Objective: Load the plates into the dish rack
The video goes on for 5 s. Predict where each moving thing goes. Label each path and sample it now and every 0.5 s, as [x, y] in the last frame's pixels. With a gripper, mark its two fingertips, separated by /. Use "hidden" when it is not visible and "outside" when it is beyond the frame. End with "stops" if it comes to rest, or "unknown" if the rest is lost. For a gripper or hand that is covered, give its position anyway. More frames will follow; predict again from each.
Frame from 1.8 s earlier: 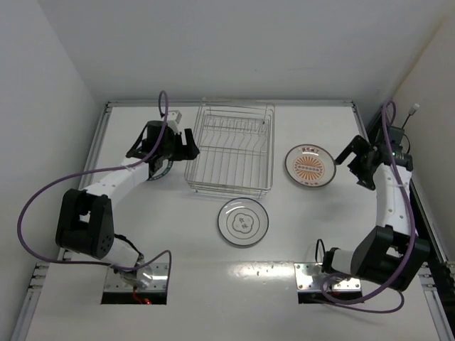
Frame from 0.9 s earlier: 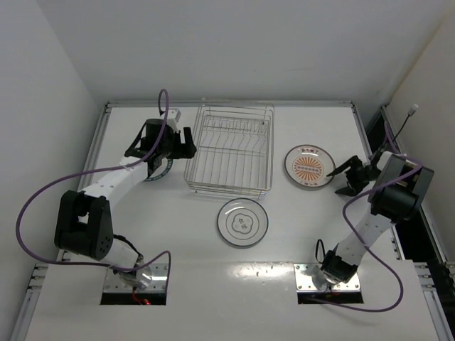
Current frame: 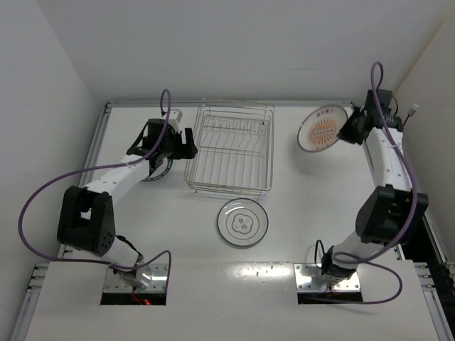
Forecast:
orange sunburst plate: [322, 129] [292, 126] [270, 123] [276, 121] [269, 125] [265, 130] stops
white plate with thin black rim: [242, 222] [242, 222] [242, 222] [242, 222] [242, 222] [242, 222] [242, 222] [242, 222] [242, 222] [244, 220] [261, 211]
robot's left gripper: [181, 149]/[197, 150] [181, 150]/[197, 151] [181, 150]/[197, 151] [180, 150]/[197, 151] [180, 150]/[197, 151] [180, 150]/[196, 151] [180, 151]/[196, 152] [179, 152]/[196, 153] [178, 151]/[195, 152] [172, 143]/[190, 144] [164, 144]/[186, 145]
robot's right gripper: [339, 135]/[339, 135] [298, 113]/[298, 113] [285, 123]/[285, 123] [292, 117]/[292, 117] [283, 122]/[283, 122] [269, 136]/[273, 137] [284, 145]/[299, 145] [272, 223]/[285, 225] [264, 231]/[276, 238] [261, 235]/[261, 236] [278, 225]/[278, 225]

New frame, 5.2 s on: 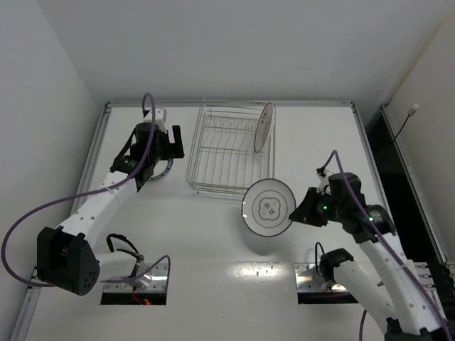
white plate with thin black rim: [269, 207] [288, 150] [261, 118] [254, 112] [258, 119] [256, 124] [255, 129] stops
plate with teal patterned rim: [150, 160] [150, 160] [150, 160] [150, 160] [150, 160] [150, 160] [150, 160] [150, 160] [147, 161] [141, 165] [158, 145]
robot's left gripper: [160, 145]/[182, 145] [154, 148]/[177, 147] [154, 152]/[176, 150] [154, 152]/[176, 150] [154, 153]/[177, 150] [155, 154]/[177, 152] [156, 159]/[178, 157] [152, 169]/[174, 169] [156, 171]/[169, 172] [162, 171]/[163, 171] [160, 166]/[160, 166]
robot's right gripper: [289, 217]/[289, 217] [306, 161]/[306, 161] [271, 117]/[271, 117] [265, 117]/[265, 117] [268, 123]/[268, 123] [263, 131]/[263, 131] [251, 141]/[261, 142] [248, 114]/[267, 117] [249, 122]/[268, 123] [253, 120]/[272, 122] [253, 123]/[273, 124]

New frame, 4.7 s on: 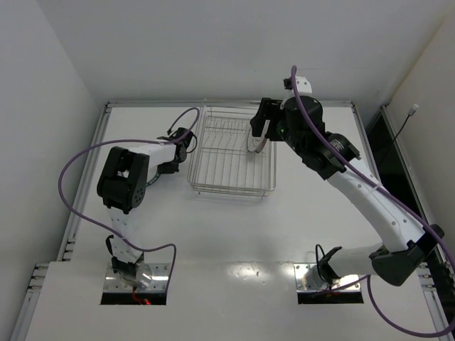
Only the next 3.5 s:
plate with teal patterned rim: [140, 166] [173, 127] [206, 88] [244, 108] [250, 119] [248, 127] stops
robot's left gripper: [162, 172]/[162, 172] [164, 144]/[164, 144] [208, 83]/[208, 83] [249, 105]/[249, 105] [250, 108]/[250, 108] [249, 119]/[249, 119] [250, 123]/[267, 123] [224, 118]/[247, 123]
robot's right gripper: [252, 121]/[272, 122] [259, 134]/[278, 136] [276, 155]/[295, 156] [290, 164]/[310, 165] [295, 174]/[317, 175] [296, 177]/[318, 178] [293, 177]/[321, 178] [289, 164]/[318, 165]

